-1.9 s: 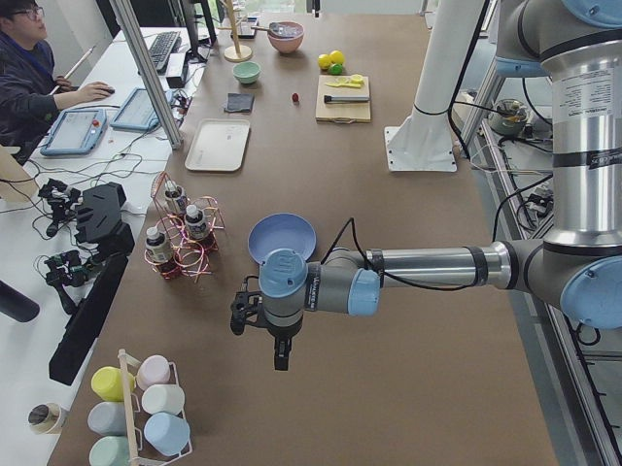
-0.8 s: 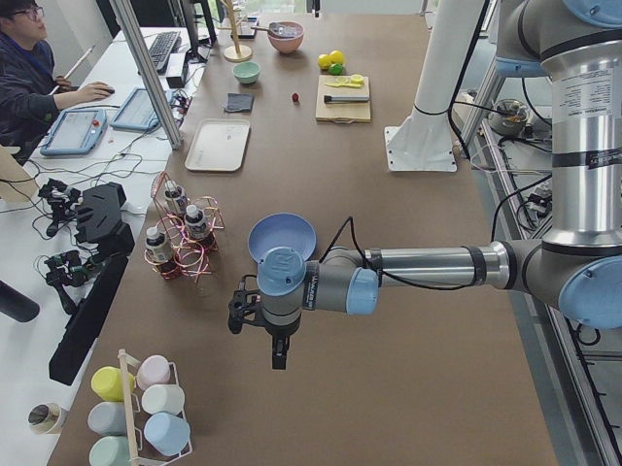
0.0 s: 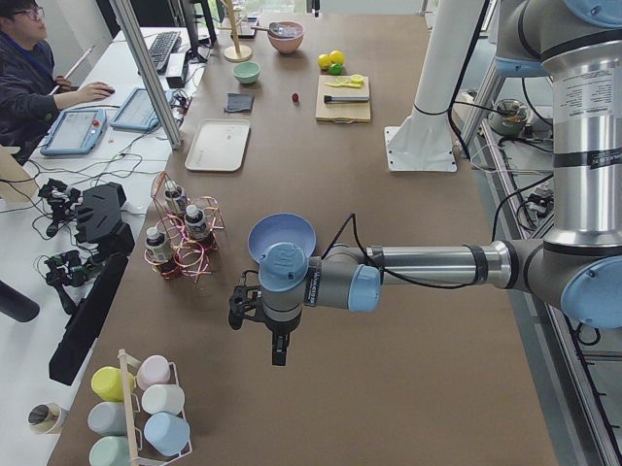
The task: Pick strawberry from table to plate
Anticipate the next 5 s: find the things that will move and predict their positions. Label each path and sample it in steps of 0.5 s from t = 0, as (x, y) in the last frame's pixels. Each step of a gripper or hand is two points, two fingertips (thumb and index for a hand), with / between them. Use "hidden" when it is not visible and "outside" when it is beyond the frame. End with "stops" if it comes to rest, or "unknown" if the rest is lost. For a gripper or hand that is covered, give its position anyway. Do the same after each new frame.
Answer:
blue plate: (282, 239) (282, 239) (282, 239) (282, 239) (282, 239) (282, 239) (281, 238) (280, 235) (279, 232) (276, 215) (275, 191)
human hand on the right: (100, 85)/(114, 89) (99, 85)/(113, 89) (95, 85)/(108, 87) (91, 84)/(102, 85) (60, 69)/(70, 73) (29, 55)/(38, 60) (9, 50)/(17, 57) (12, 67)/(18, 75) (14, 85)/(19, 93) (16, 91)/(19, 100) (15, 91)/(18, 100)
human hand on the left: (65, 78)/(72, 84) (65, 78)/(72, 84) (65, 78)/(72, 84) (64, 78)/(72, 84) (42, 64)/(49, 70) (19, 50)/(26, 56) (4, 41)/(10, 47) outside outside outside outside
robot's left gripper: (280, 358)/(284, 322) (276, 347)/(282, 311) (264, 313)/(274, 278) (251, 294)/(262, 261) (254, 300)/(263, 268) (254, 302)/(263, 274) (260, 287)/(266, 263) (264, 276)/(269, 257) (270, 266)/(271, 263) (267, 242)/(267, 241) (269, 217)/(269, 216)
robot's right gripper: (315, 15)/(312, 7) (315, 15)/(312, 7) (306, 13)/(302, 5) (300, 19)/(295, 12) (295, 38)/(292, 31) (289, 61)/(288, 53) (290, 81)/(289, 72) (291, 89)/(291, 81) (293, 94)/(293, 87) (294, 95)/(294, 92) (288, 89)/(288, 81)

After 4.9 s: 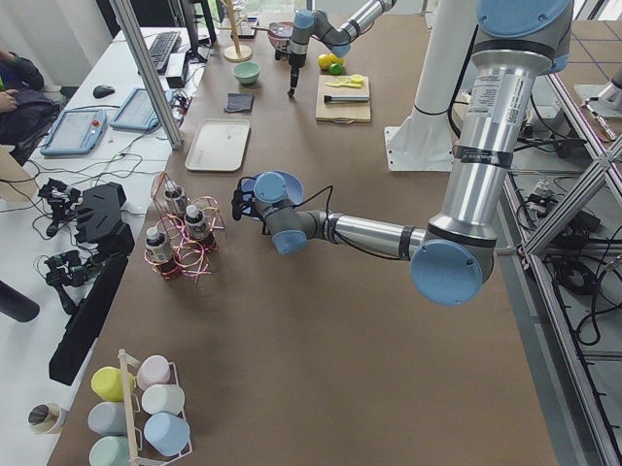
blue plate: (272, 195) (282, 178) (292, 161) (298, 149) stops
small red strawberry: (291, 94) (291, 94) (291, 94) (291, 94) (291, 94) (291, 94) (291, 94) (291, 94) (289, 96) (287, 98) (291, 115)
robot's left gripper: (266, 223)/(266, 222) (273, 202)/(273, 201) (290, 178)/(290, 178) (299, 168)/(299, 167) (295, 169)/(295, 165) (280, 172)/(280, 152) (276, 173)/(276, 151) (276, 176)/(276, 154) (270, 181)/(271, 158) (253, 219)/(258, 194) (249, 272)/(259, 244)
robot's right gripper: (290, 91)/(290, 85) (286, 84)/(286, 75) (286, 85)/(286, 76) (286, 86)/(287, 77) (286, 87)/(287, 78) (285, 90)/(286, 81) (286, 95)/(287, 86) (288, 97)/(289, 89) (288, 96)/(288, 92) (285, 98)/(286, 94) (283, 112)/(284, 108)

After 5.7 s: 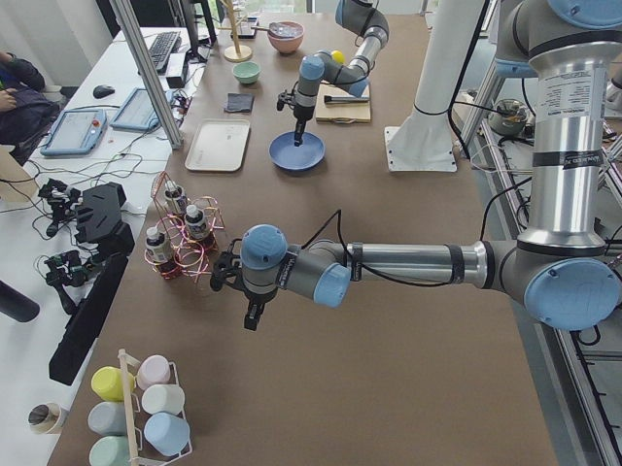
robot's left gripper: (254, 322)/(265, 290) (257, 336)/(268, 303) (257, 338)/(268, 305) (257, 339)/(267, 305) (255, 340)/(265, 306) (252, 346)/(262, 310) (254, 341)/(263, 305) (257, 340)/(266, 304) (259, 341)/(267, 305) (256, 357)/(265, 322) (269, 374)/(275, 337)
robot's right gripper: (295, 145)/(296, 140) (297, 154)/(298, 149) (296, 155)/(297, 150) (292, 154)/(294, 145) (277, 139)/(281, 127) (260, 94)/(262, 83) (268, 38)/(266, 26) (292, 8)/outside (309, 7)/outside stops

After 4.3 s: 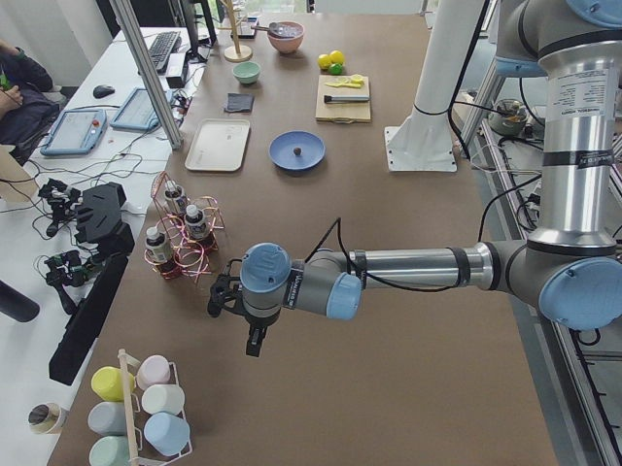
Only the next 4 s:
robot's left gripper: (256, 348)/(265, 312) (262, 369)/(270, 333) (275, 376)/(280, 339) (277, 377)/(281, 340) (279, 379)/(283, 342) stops

